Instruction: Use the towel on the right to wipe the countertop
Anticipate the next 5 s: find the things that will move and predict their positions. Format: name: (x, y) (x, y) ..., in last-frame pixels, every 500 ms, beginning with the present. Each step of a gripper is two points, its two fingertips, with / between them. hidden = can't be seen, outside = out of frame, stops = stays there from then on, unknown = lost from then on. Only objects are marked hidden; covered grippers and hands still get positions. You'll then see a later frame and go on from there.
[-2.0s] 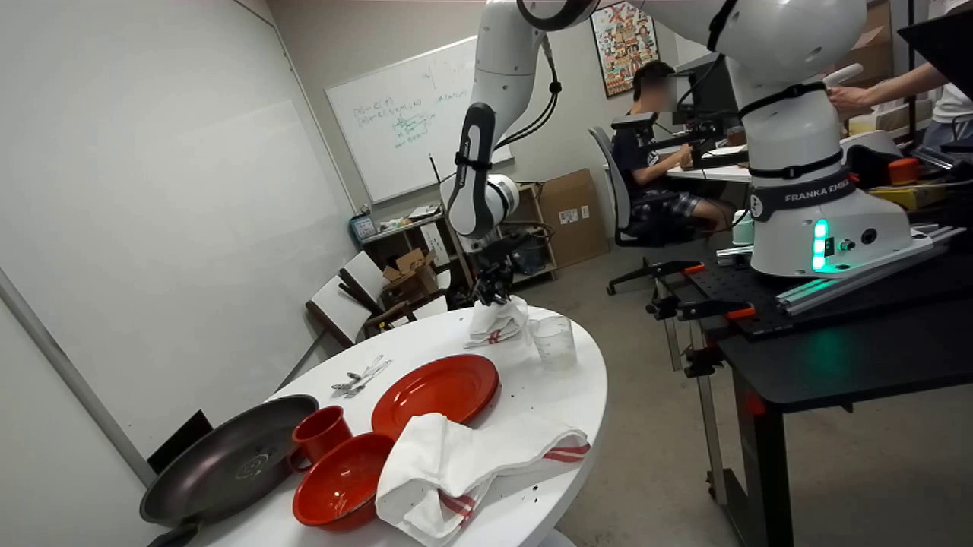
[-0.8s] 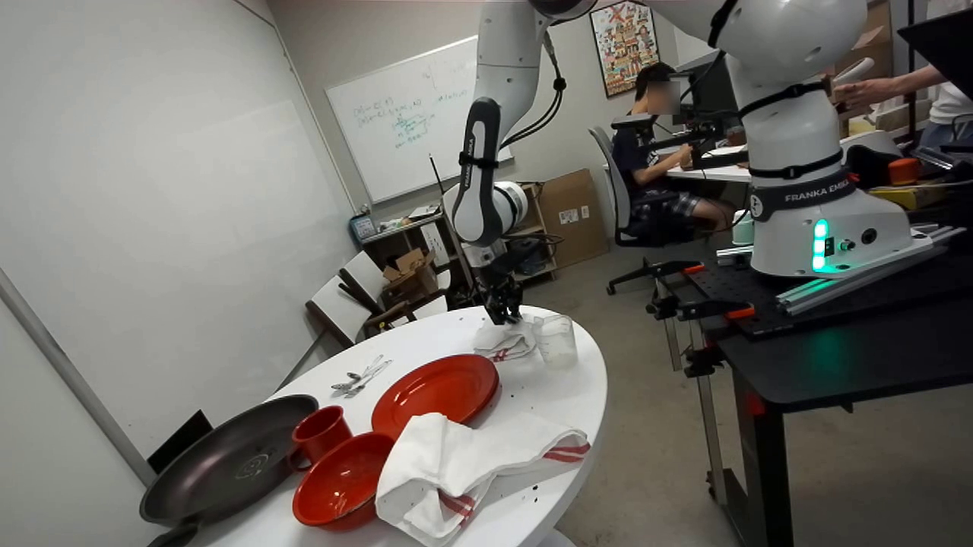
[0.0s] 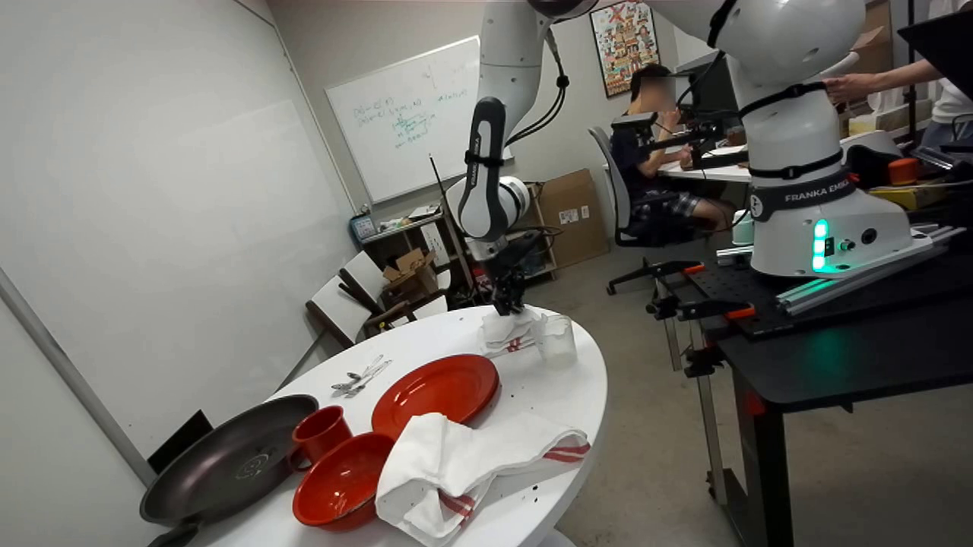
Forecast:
white towel with red stripes: (511, 331) (505, 323) (508, 330) (513, 337) (515, 339) (517, 336) (518, 332) (520, 329) (525, 327) stops
gripper: (521, 316)/(520, 318) (511, 303)/(510, 304) (515, 314)/(514, 315) (532, 331)/(530, 332) (533, 333)/(532, 334) (534, 325)/(533, 326) (535, 317)/(534, 319) (531, 311)/(530, 313) (546, 310)/(544, 311) (556, 312)/(555, 313) (556, 315)/(554, 316)

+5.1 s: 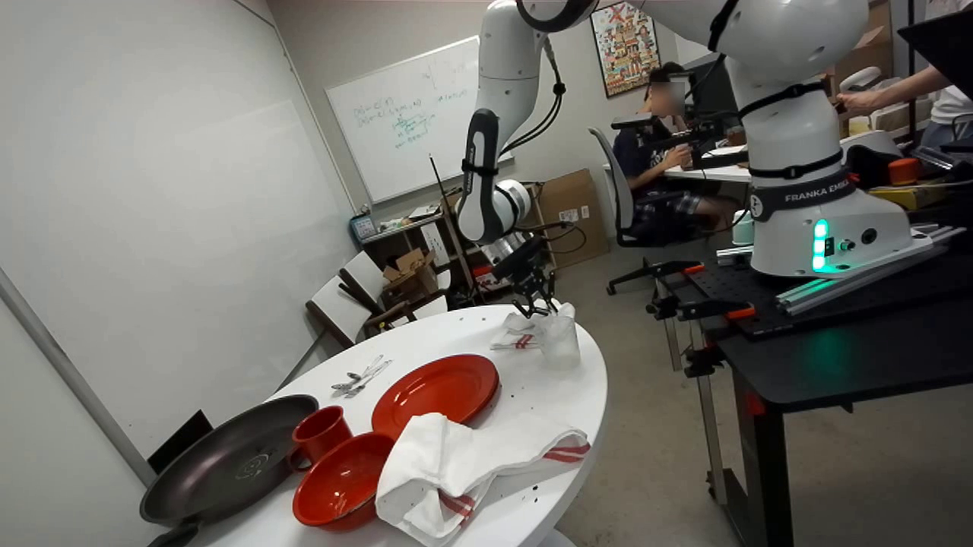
white towel with red stripes: (531, 330) (519, 333) (511, 336) (502, 333) (500, 331) (512, 333) (523, 336) (528, 334) (521, 331) (510, 328) (500, 332)
gripper: (555, 316)/(553, 318) (547, 325)/(545, 326) (537, 330)/(535, 331) (518, 321)/(516, 322) (499, 315)/(497, 316) (516, 315)/(514, 317) (544, 323)/(542, 325) (547, 321)/(546, 322) (530, 303)/(529, 305) (517, 306)/(516, 308) (503, 317)/(502, 318)

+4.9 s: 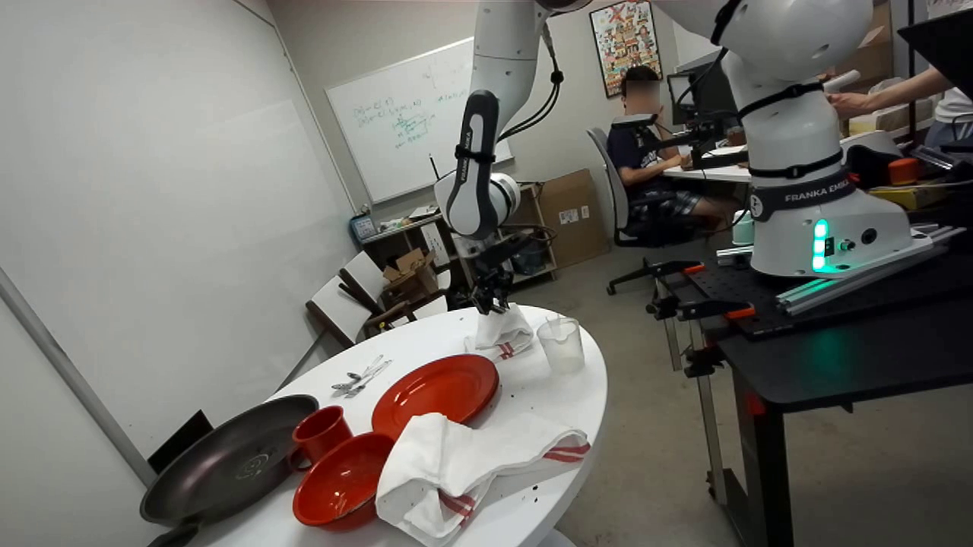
gripper: (505, 316)/(503, 317) (505, 316)/(503, 317) (500, 307)/(498, 308) (489, 306)/(487, 307) (497, 307)/(485, 316) (494, 295)/(470, 312) (486, 276)/(460, 291) (495, 271)/(471, 286) (513, 271)/(496, 286) (514, 274)/(508, 290) (516, 271)/(511, 288)

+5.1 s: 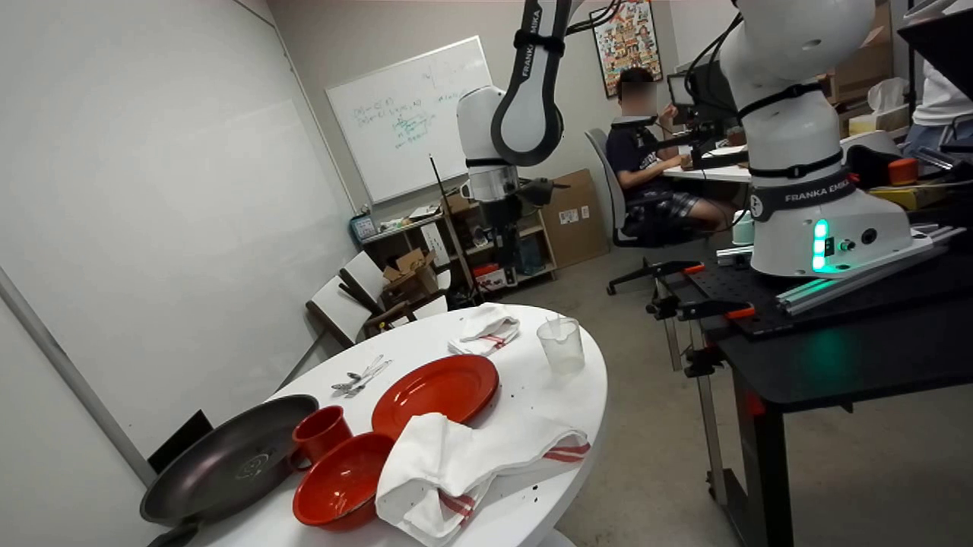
gripper: (516, 271)/(511, 286) (538, 262)/(532, 277) (549, 252)/(540, 267) stops

